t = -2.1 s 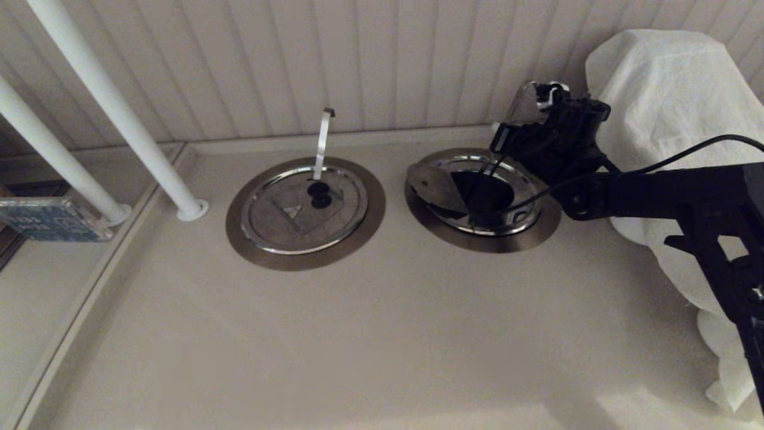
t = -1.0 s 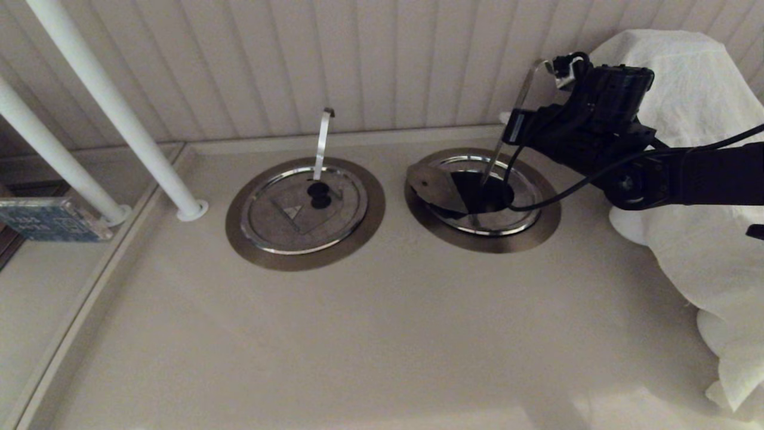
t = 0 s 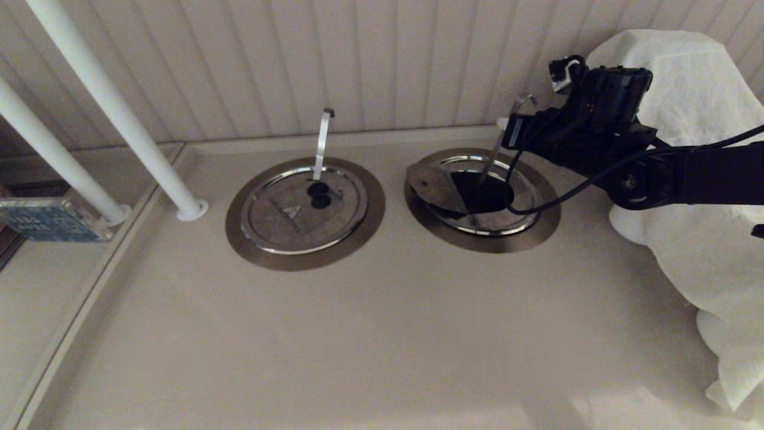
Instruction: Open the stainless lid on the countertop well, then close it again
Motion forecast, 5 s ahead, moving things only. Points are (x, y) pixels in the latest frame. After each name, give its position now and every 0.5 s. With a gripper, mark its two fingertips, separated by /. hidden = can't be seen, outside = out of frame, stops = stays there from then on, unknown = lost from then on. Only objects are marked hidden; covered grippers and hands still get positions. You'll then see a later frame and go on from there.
robot's right gripper: (502, 119)/(503, 119) (510, 121)/(511, 121) (494, 122)/(495, 122) (503, 118)/(504, 118) (511, 120)/(512, 120) (508, 121)/(509, 121) (503, 131)/(503, 131) (497, 138)/(513, 140) (490, 140)/(519, 143) (495, 137)/(536, 142) (494, 136)/(535, 141)

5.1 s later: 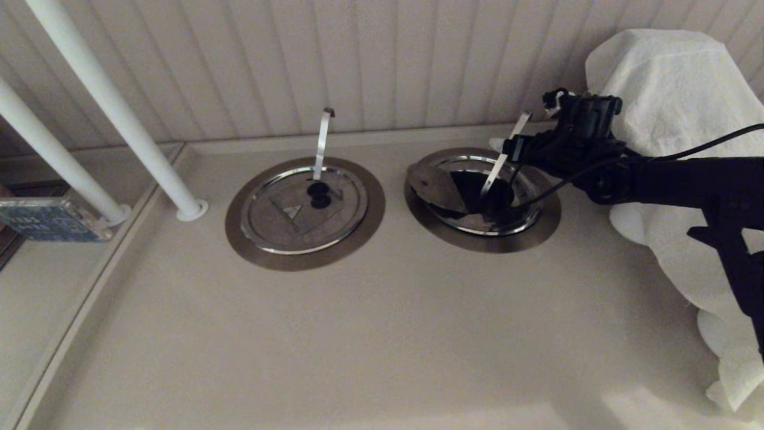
metal ladle: (497, 167) (497, 167) (497, 167) (500, 167) (501, 159) (504, 148) (509, 147) (513, 146) (508, 149) (502, 155) (499, 165)
robot's right gripper: (493, 139)/(533, 144) (490, 144)/(529, 148) (493, 146)/(520, 149) (505, 144)/(506, 144) (502, 136)/(503, 136) (510, 119)/(511, 119) (507, 119)/(508, 119) (512, 124)/(513, 124) (513, 127)/(514, 127) (503, 127)/(504, 127) (510, 126)/(511, 125)

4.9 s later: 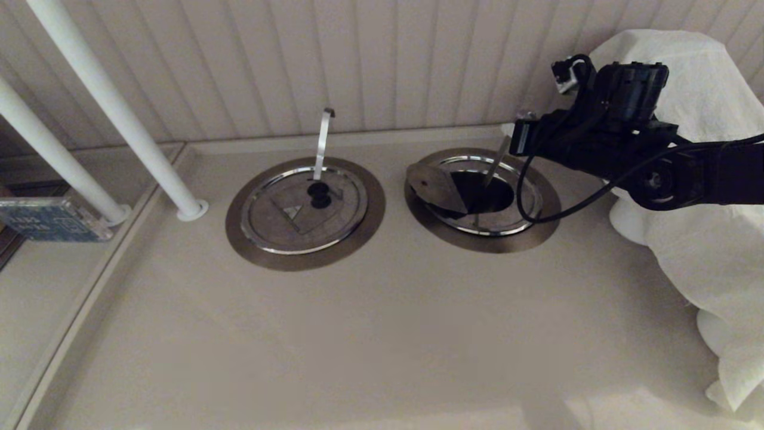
robot's right gripper: (507, 126)/(508, 126) (518, 128)/(519, 128) (520, 129)/(521, 129) (519, 129)/(520, 129) (515, 123)/(516, 123) (519, 115)/(519, 115) (525, 114)/(526, 114) (522, 116)/(523, 116) (498, 117)/(499, 117) (513, 113)/(514, 113) (508, 111)/(509, 111)

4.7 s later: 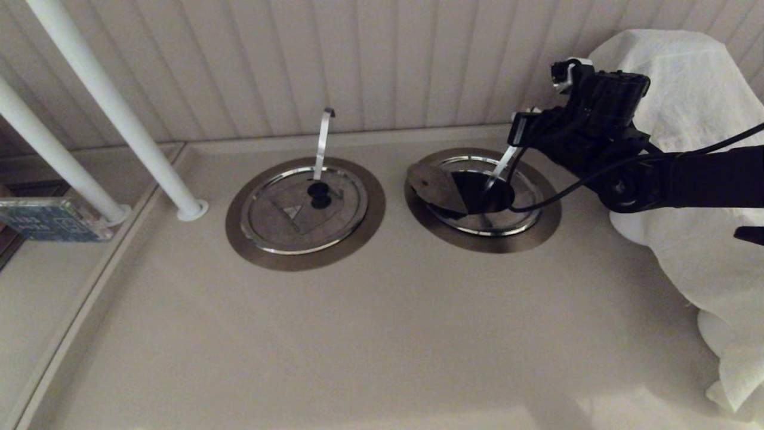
robot's right gripper: (516, 114)/(517, 114) (504, 112)/(505, 112) (482, 156)/(483, 156) (459, 167)/(460, 167) (446, 178)/(446, 177) (427, 181)/(450, 171) (414, 194)/(452, 174) (411, 202)/(448, 181) (417, 196)/(455, 176) (426, 187)/(465, 168) (462, 156)/(504, 140)

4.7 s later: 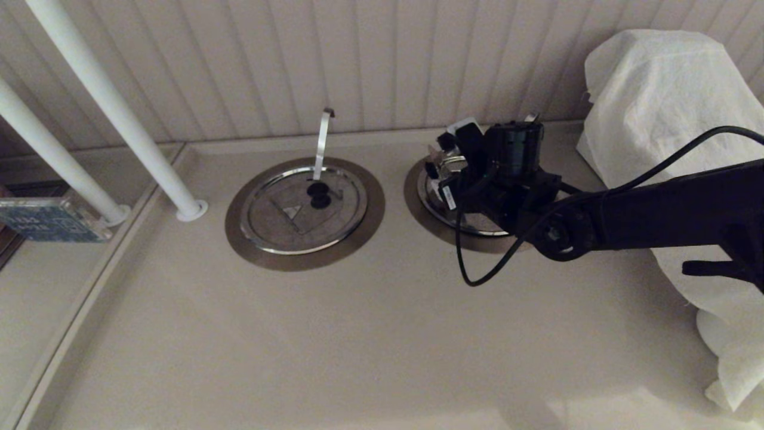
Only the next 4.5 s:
hinged stainless lid with black knob: (467, 184) (471, 187) (475, 191) stops
robot's right gripper: (434, 179)/(473, 161) (478, 144)/(522, 128) (492, 123)/(540, 110) (551, 125)/(556, 124) outside outside outside outside outside outside

